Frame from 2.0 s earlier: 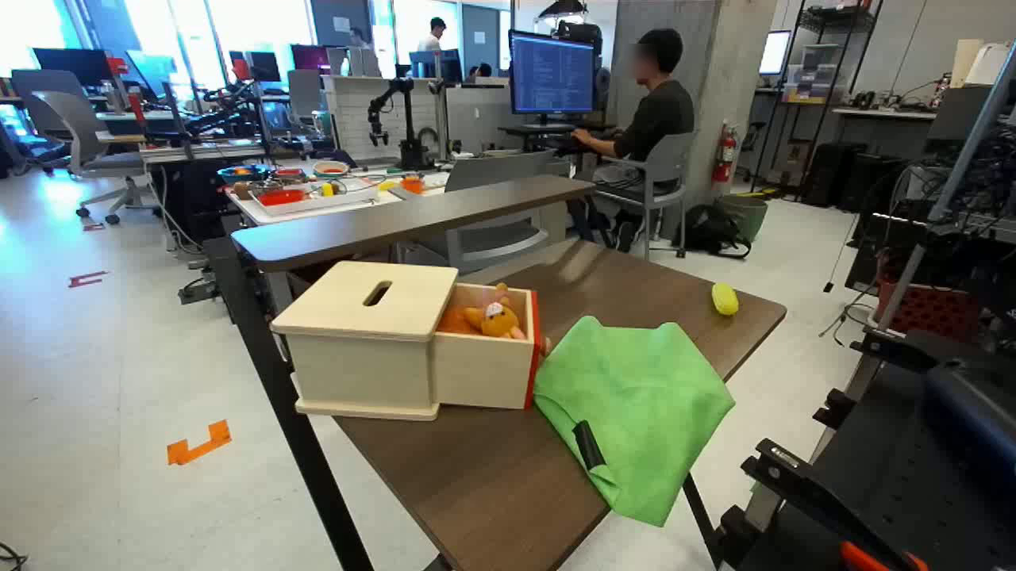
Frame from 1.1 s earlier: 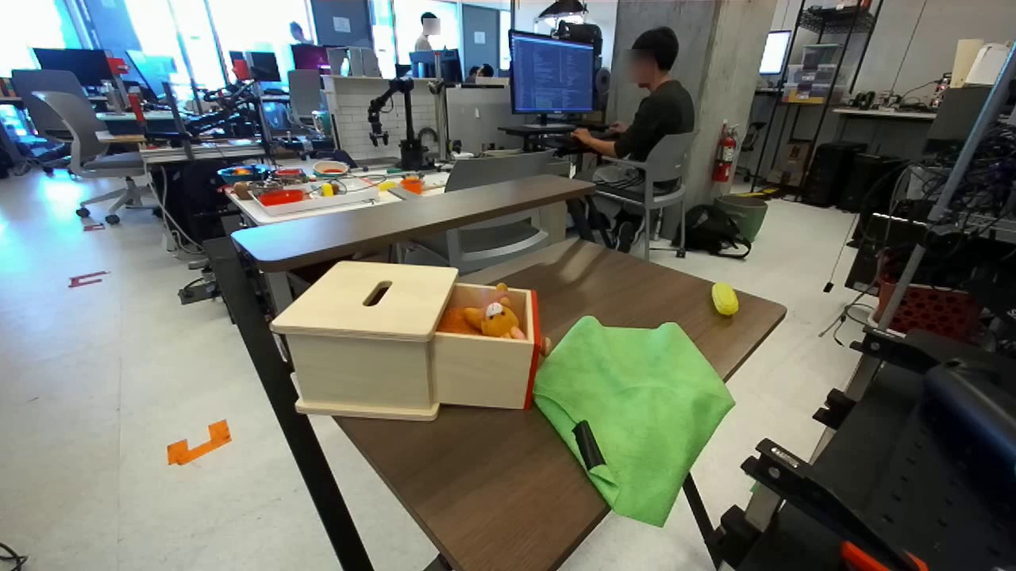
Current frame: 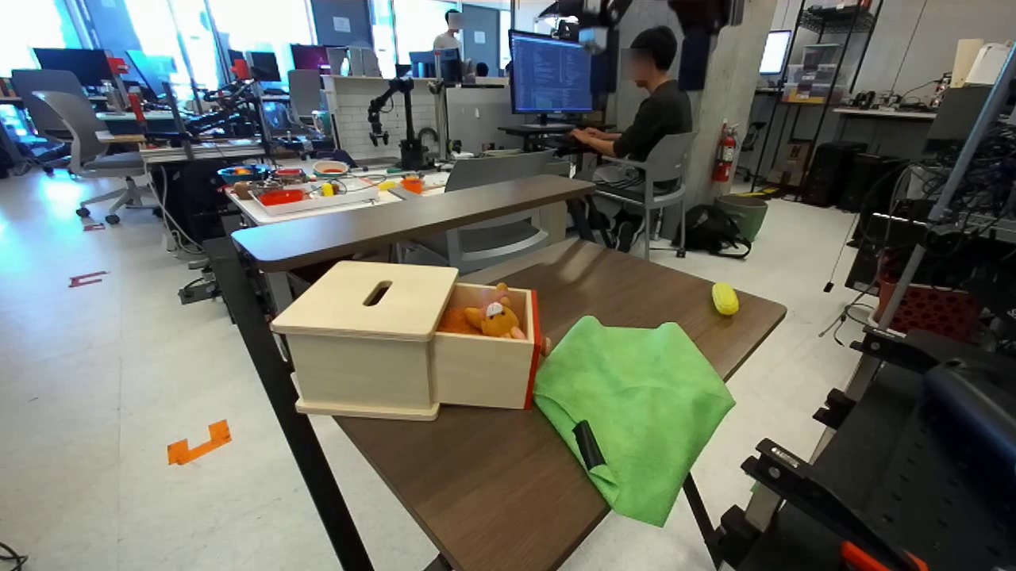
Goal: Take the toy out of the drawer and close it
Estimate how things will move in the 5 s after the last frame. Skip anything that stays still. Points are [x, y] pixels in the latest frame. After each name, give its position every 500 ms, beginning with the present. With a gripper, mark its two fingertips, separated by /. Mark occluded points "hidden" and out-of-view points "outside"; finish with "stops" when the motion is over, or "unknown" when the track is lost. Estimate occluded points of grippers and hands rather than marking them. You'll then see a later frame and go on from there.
orange plush toy: [495, 319] [495, 319] [495, 319] [495, 319] [496, 319] [496, 321] [494, 324] [492, 293] [525, 231] [565, 260] [606, 290]
gripper: [689, 88]/[609, 91] [633, 194]/[556, 214] [587, 250]/[512, 275] [559, 271]/[486, 296] [540, 291]/[469, 316] [521, 309]/[481, 325] [499, 321]/[489, 325] [492, 278]/[482, 282] [539, 217]/[530, 220] [606, 243]/[597, 245] [634, 291]/[626, 294]

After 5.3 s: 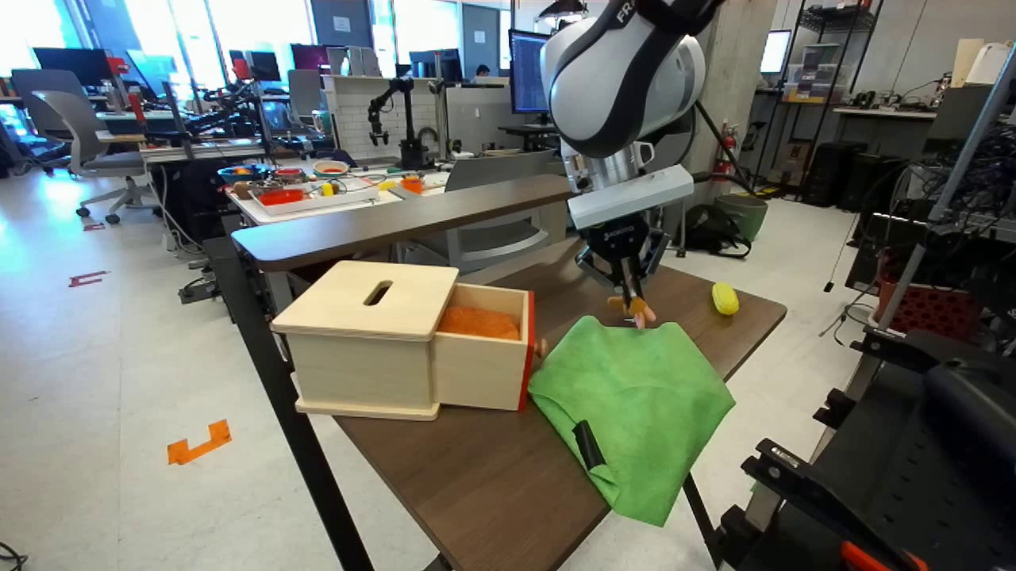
gripper: [639, 301]/[631, 304] [648, 295]/[615, 302] [648, 250]/[587, 268] [647, 254]/[594, 281] [663, 269]/[635, 313] [672, 233]/[635, 278] [657, 238]/[618, 281] [595, 259]/[558, 296] [598, 277]/[580, 310] [585, 290]/[579, 330] [569, 318]/[566, 364]

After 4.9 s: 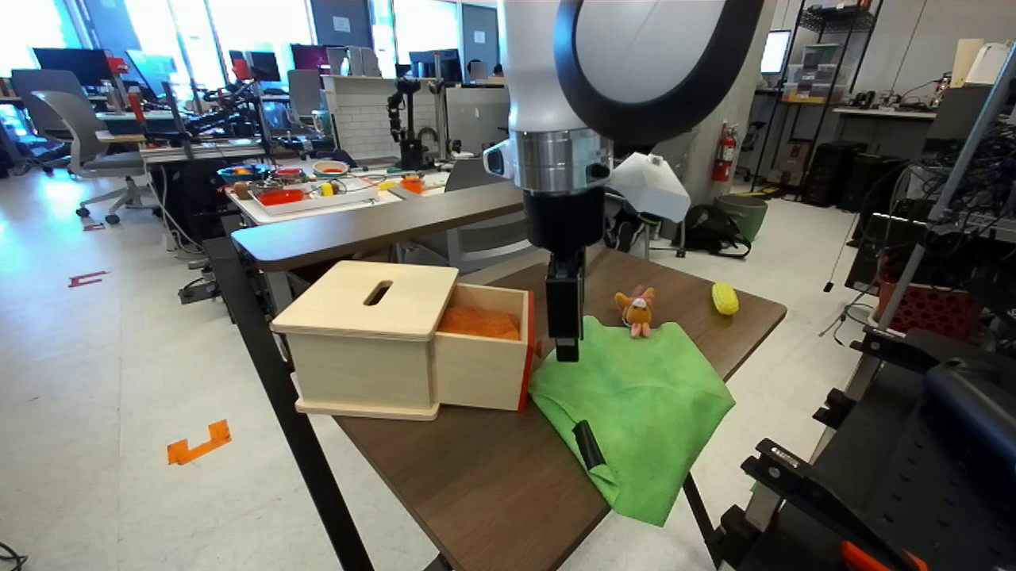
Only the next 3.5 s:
wooden drawer with red front: [473, 346] [468, 347] [462, 347] [449, 345] [424, 342] [398, 340] stops
gripper: [572, 311]/[569, 356] [555, 328]/[552, 375] [539, 321]/[534, 369] [523, 313]/[518, 362] [503, 306]/[493, 354] [481, 301]/[463, 347] [482, 297]/[461, 343] [528, 270]/[509, 318]

